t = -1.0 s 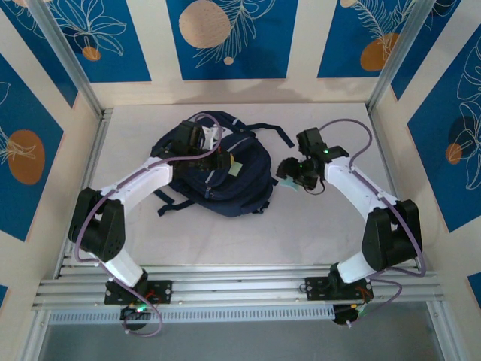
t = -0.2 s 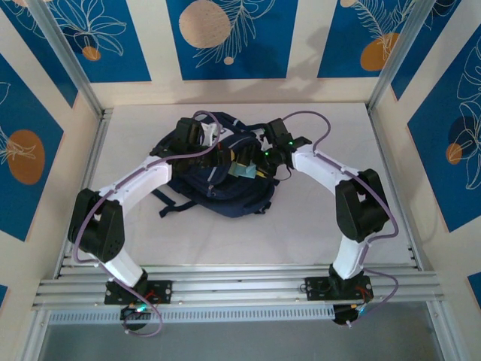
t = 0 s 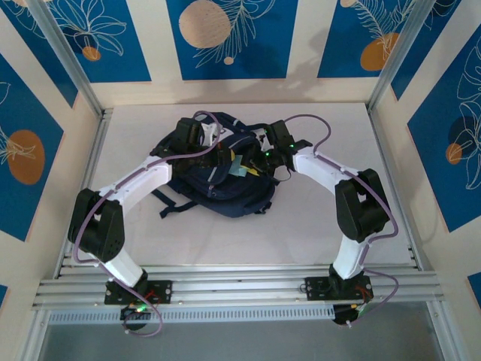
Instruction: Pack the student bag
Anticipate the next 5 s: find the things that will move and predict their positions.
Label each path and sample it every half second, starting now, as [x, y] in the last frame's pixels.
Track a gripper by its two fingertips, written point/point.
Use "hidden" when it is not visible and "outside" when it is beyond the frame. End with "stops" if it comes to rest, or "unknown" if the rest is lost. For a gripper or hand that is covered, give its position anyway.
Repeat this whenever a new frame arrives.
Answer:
navy blue backpack: [217, 165] [220, 166] [219, 165] [217, 163] [215, 161] [214, 159] [215, 155] [215, 153] [216, 153] stops
robot's left gripper: [234, 156]/[234, 156] [237, 156]/[238, 156] [234, 156]/[245, 153] [193, 169]/[207, 163] [195, 176]/[205, 172] [202, 181]/[208, 178] [209, 174]/[211, 173] [210, 173]/[210, 173] [211, 171]/[211, 171] [210, 170]/[210, 170] [206, 170]/[206, 170]
robot's right gripper: [241, 165]/[247, 169] [232, 162]/[237, 166] [249, 176]/[263, 180] [220, 202]/[233, 203] [212, 196]/[221, 197] [223, 193]/[224, 193] [227, 185]/[227, 185] [237, 184]/[237, 184] [251, 178]/[251, 178] [248, 184]/[252, 182] [241, 191]/[241, 191]

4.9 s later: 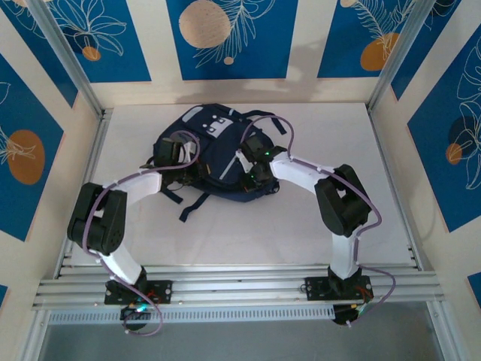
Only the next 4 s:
navy blue backpack: [218, 153] [225, 159] [231, 166] [235, 168] [234, 167] [232, 163] stops
robot's left gripper: [208, 171]/[208, 171] [197, 155]/[210, 150] [191, 179]/[203, 171] [206, 178]/[206, 178] [203, 177]/[203, 177] [204, 173]/[205, 173] [198, 175]/[202, 173] [150, 167]/[176, 164] [134, 181]/[161, 180]
robot's right gripper: [247, 187]/[247, 186] [211, 200]/[211, 200] [211, 201]/[211, 200] [219, 202]/[219, 202] [270, 198]/[270, 198] [279, 166]/[279, 166] [280, 165]/[292, 154] [290, 176]/[314, 170] [305, 170]/[329, 169]

